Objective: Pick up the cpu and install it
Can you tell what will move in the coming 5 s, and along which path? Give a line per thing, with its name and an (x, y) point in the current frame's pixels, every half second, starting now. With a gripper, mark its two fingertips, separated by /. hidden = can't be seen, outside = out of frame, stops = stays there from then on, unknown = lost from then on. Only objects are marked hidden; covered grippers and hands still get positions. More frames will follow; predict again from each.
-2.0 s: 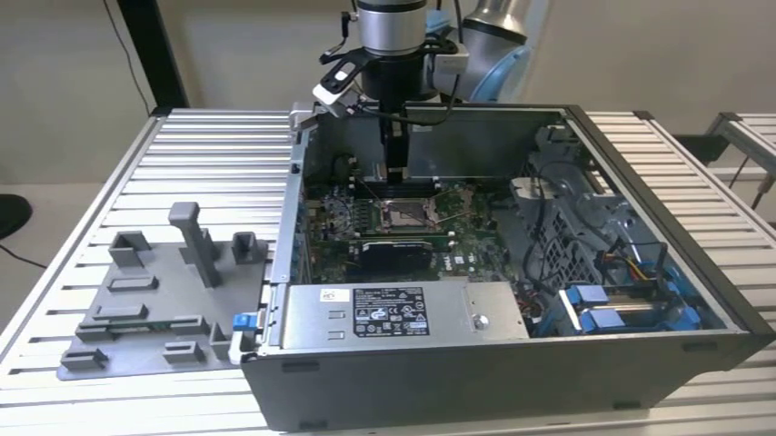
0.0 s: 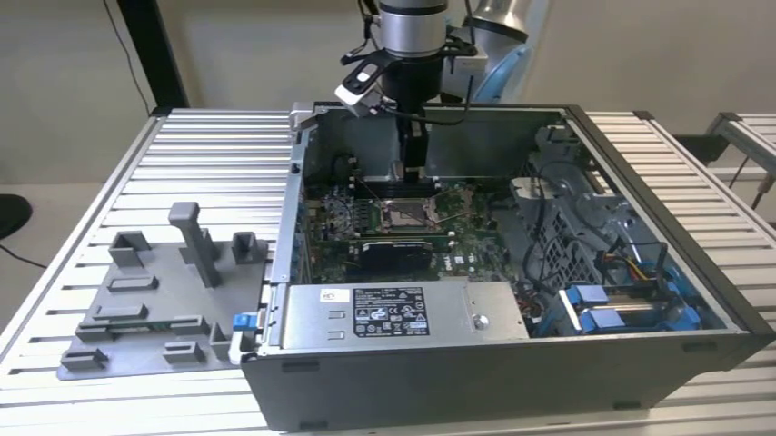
square CPU chip: (411, 177) (412, 179) (412, 182) (412, 187) (411, 191) (411, 193) (410, 196) (410, 198) stops
gripper: (408, 173)/(408, 173) (409, 177)/(409, 177) (408, 179)/(408, 179) (408, 183)/(408, 183) (407, 188)/(407, 188) (406, 192)/(406, 192) (406, 192)/(406, 192) (406, 196)/(406, 196) stops

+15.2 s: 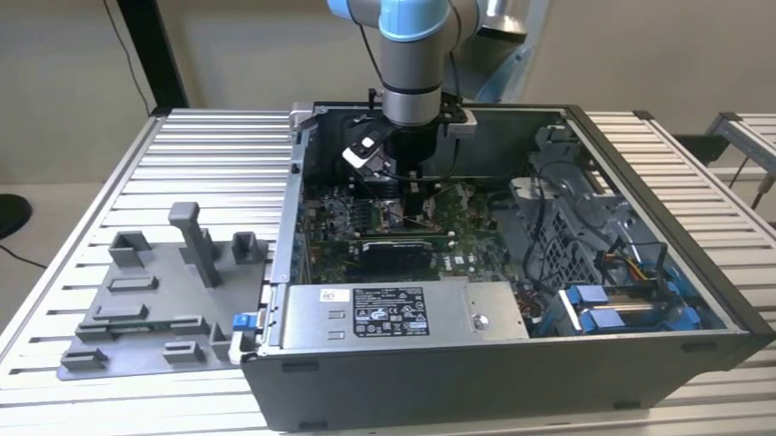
gripper: (406, 217)/(406, 217) (406, 217)/(406, 217) (406, 217)/(406, 217) (410, 229)/(404, 194) (410, 228)/(404, 194) (410, 227)/(404, 192) (410, 226)/(404, 192) (410, 224)/(404, 189) (411, 214)/(405, 180) (413, 203)/(406, 169) (414, 195)/(407, 161)

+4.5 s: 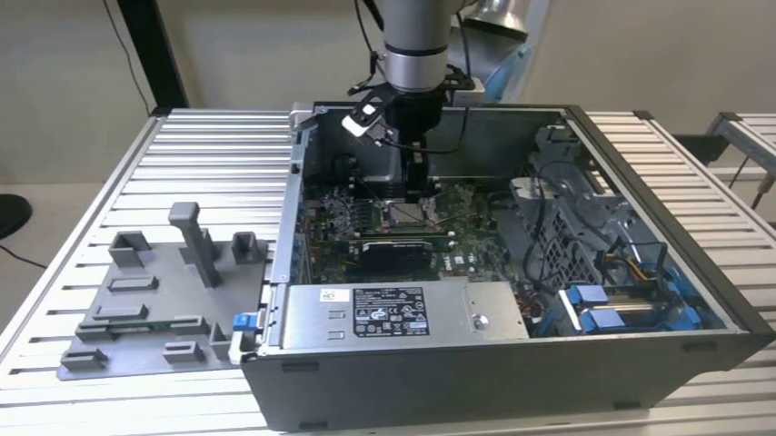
gripper: (413, 203)/(406, 169) (414, 195)/(407, 161) (410, 184)/(410, 184) (410, 184)/(410, 184) (410, 184)/(410, 184) (410, 184)/(410, 184) (413, 184)/(413, 184) (420, 185)/(420, 185) (428, 185)/(428, 185) (439, 185)/(439, 185) (451, 185)/(451, 185)

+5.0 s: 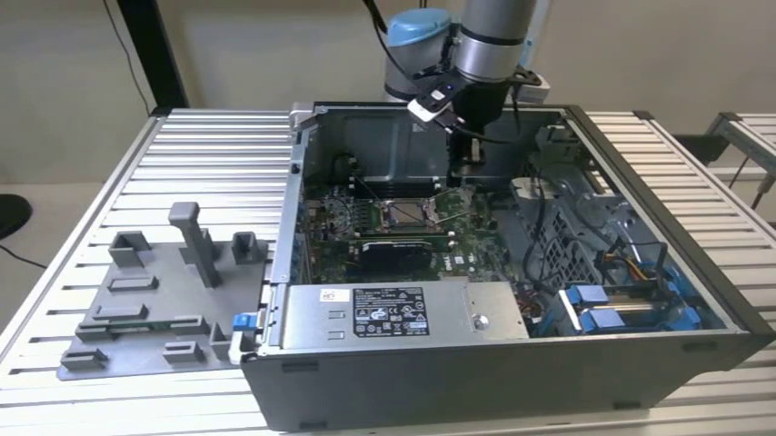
gripper: (451, 185)/(451, 185) (463, 186)/(463, 186) (472, 186)/(472, 186) (474, 188)/(474, 188) (479, 190)/(479, 190) (481, 191)/(481, 191) (481, 192)/(481, 192) (480, 193)/(480, 193) (480, 195)/(480, 195) stops

